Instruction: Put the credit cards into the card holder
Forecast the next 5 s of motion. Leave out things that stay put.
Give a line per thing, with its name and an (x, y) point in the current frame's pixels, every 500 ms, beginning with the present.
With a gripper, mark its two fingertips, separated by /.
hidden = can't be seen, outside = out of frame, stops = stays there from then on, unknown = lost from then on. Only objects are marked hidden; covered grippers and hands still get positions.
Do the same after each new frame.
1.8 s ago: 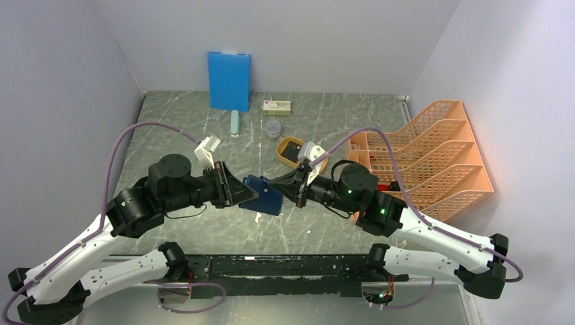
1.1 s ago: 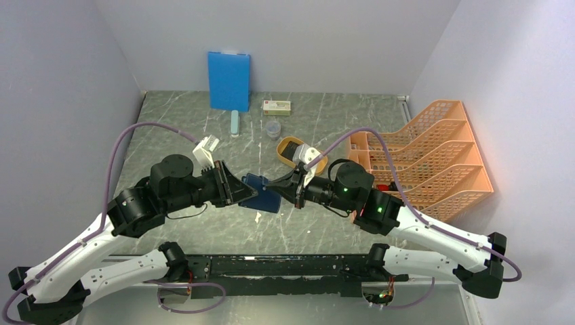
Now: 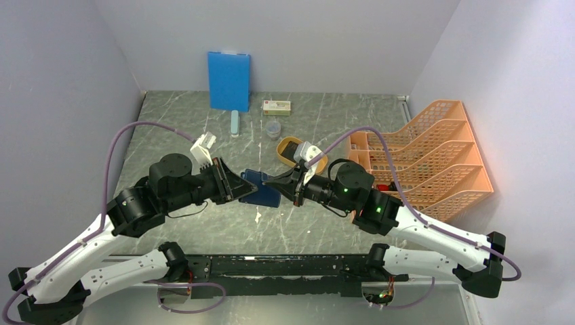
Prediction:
navy blue card holder: (261, 188) (260, 187) (259, 186) (259, 185) (259, 185) (257, 187) (255, 188) (252, 187) (251, 187) (249, 186) (250, 179)
robot's left gripper: (255, 188)/(256, 187) (255, 187)/(257, 186) (252, 186)/(254, 185) (254, 185)/(256, 184) (252, 184)/(254, 183) (252, 185)/(253, 184) (249, 187)/(250, 186) (248, 187)/(249, 186) (246, 186)/(248, 185) (246, 186)/(248, 185) (246, 179)/(247, 179)
robot's right gripper: (267, 180)/(267, 180) (265, 179)/(265, 178) (265, 178)/(265, 178) (264, 177)/(264, 176) (263, 177)/(263, 177) (260, 180)/(260, 179) (257, 183)/(257, 183) (254, 184)/(254, 184) (251, 184)/(251, 184) (250, 185)/(250, 185) (237, 234)/(248, 196)

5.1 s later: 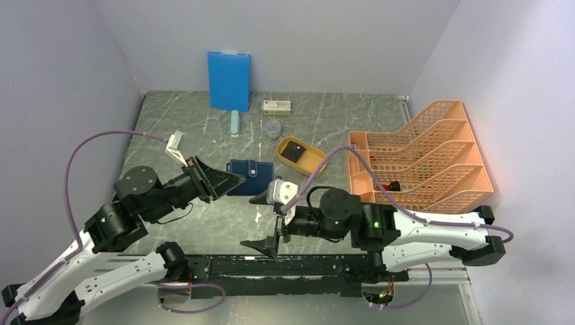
navy blue card holder: (250, 178) (245, 188) (244, 213) (243, 218) (243, 217) (240, 216) (246, 201) (254, 181) (258, 176) stops
robot's left gripper: (244, 177)/(245, 177) (239, 187)/(240, 188) (236, 211)/(236, 214) (234, 216)/(233, 219) (234, 215)/(234, 219) (233, 217)/(233, 220) (217, 186)/(220, 206) (243, 175)/(245, 192) (254, 179)/(253, 189) (264, 182)/(264, 188) (262, 183)/(262, 185)
robot's right gripper: (241, 241)/(249, 201) (260, 223)/(270, 182) (266, 211)/(269, 180) (267, 230)/(262, 204) (259, 221)/(256, 207) (254, 219)/(253, 217) (263, 204)/(263, 201) (268, 188)/(268, 186) (270, 183)/(270, 182) stops

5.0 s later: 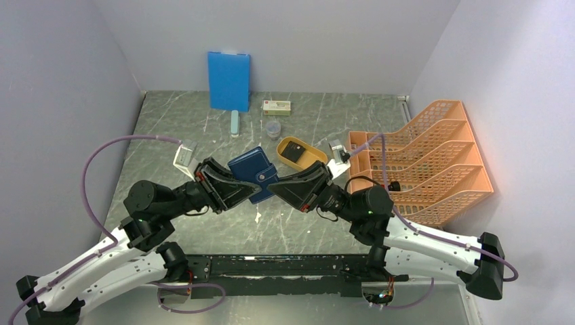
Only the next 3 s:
navy blue card holder: (256, 175) (257, 190) (260, 204) (272, 208) (280, 201) (276, 202) (274, 205)
robot's left gripper: (262, 183)/(262, 186) (251, 180)/(253, 181) (260, 209)/(263, 209) (270, 215)/(272, 216) (278, 207)/(281, 208) (277, 208)/(282, 207) (247, 202)/(269, 202)
robot's right gripper: (268, 183)/(268, 182) (278, 194)/(284, 181) (289, 197)/(306, 189) (295, 196)/(312, 190) (298, 199)/(316, 192) (301, 199)/(319, 192) (305, 194)/(325, 189)

